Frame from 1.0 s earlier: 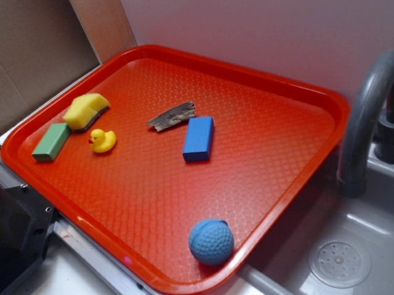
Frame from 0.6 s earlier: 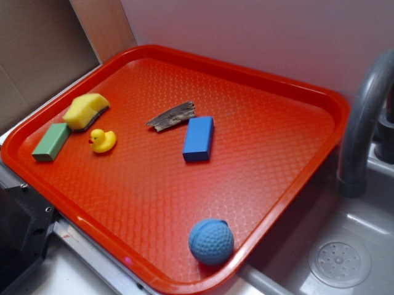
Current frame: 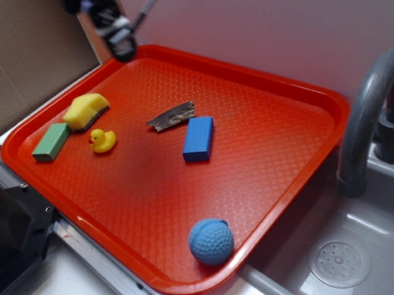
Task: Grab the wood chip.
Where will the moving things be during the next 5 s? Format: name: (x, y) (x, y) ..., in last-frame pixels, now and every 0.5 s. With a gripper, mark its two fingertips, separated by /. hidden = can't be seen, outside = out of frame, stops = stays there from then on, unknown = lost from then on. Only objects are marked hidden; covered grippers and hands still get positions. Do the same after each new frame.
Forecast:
brown wood chip: (172, 117) (174, 117) (179, 121) (185, 123) (182, 120) (177, 118) (177, 118) (177, 118) (177, 118) (177, 117) (175, 116)
blue rectangular block: (198, 139) (199, 139) (205, 139) (210, 140) stops
robot's right gripper: (122, 35)/(135, 54) (172, 81)/(180, 105) (186, 112)/(195, 141) (193, 119)/(199, 136) (169, 97)/(175, 109) (86, 24)/(91, 28) (125, 56)/(140, 65) (160, 103)/(179, 124) (168, 116)/(187, 140) (176, 110)/(191, 127) (174, 112)/(185, 124)

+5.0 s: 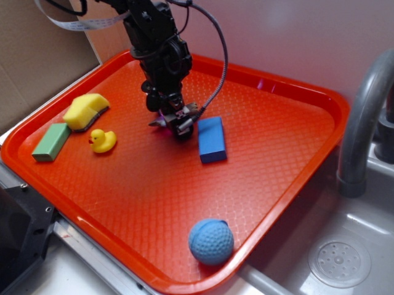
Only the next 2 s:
brown wood chip: (175, 116) (112, 66) (60, 23) (58, 11) (62, 4)
robot's right gripper: (174, 112)/(185, 124) (124, 69)/(136, 79) (69, 26)/(80, 32) (62, 5)/(81, 9) outside/(91, 2)

